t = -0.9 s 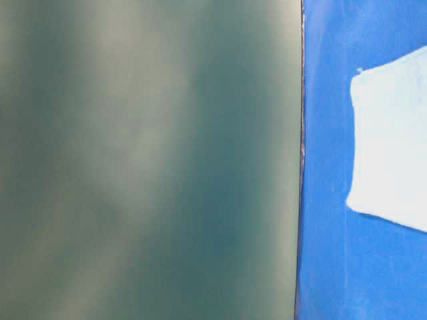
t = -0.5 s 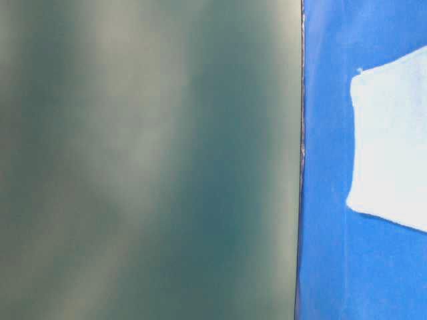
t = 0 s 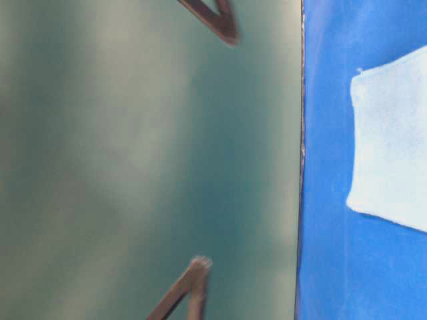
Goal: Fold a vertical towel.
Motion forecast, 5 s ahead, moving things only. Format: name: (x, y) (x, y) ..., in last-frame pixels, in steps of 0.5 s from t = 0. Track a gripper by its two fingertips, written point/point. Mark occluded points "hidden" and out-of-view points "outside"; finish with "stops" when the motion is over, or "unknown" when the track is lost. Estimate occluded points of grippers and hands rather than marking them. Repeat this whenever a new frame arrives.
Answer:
light blue towel: (392, 140) (392, 140) (392, 140) (384, 142) (376, 145) (364, 145) (353, 142) (369, 139) (392, 137) (399, 137) (399, 140)
left gripper: (199, 259)/(207, 261) (327, 205)/(333, 208) (362, 191)/(367, 194) (341, 192)/(346, 195) (320, 192)/(325, 195) (294, 191)/(299, 194) (280, 199)/(286, 203) (328, 216)/(335, 220) (395, 223)/(403, 228) (417, 222)/(426, 237) (386, 229)/(414, 253)
right gripper: (232, 43)/(237, 40) (341, 81)/(346, 77) (364, 87)/(369, 83) (346, 88)/(350, 84) (327, 89)/(331, 85) (299, 95)/(304, 91) (272, 88)/(277, 84) (308, 71)/(314, 66) (374, 62)/(381, 56) (396, 60)/(417, 49) (372, 43)/(402, 24)

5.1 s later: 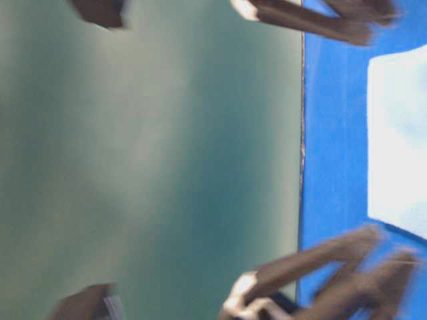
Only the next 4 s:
left gripper: (376, 232)/(410, 257) (169, 272)/(173, 309) outside outside outside outside outside outside outside
right gripper: (366, 38)/(395, 17) (145, 15)/(154, 9) outside outside outside outside outside outside outside

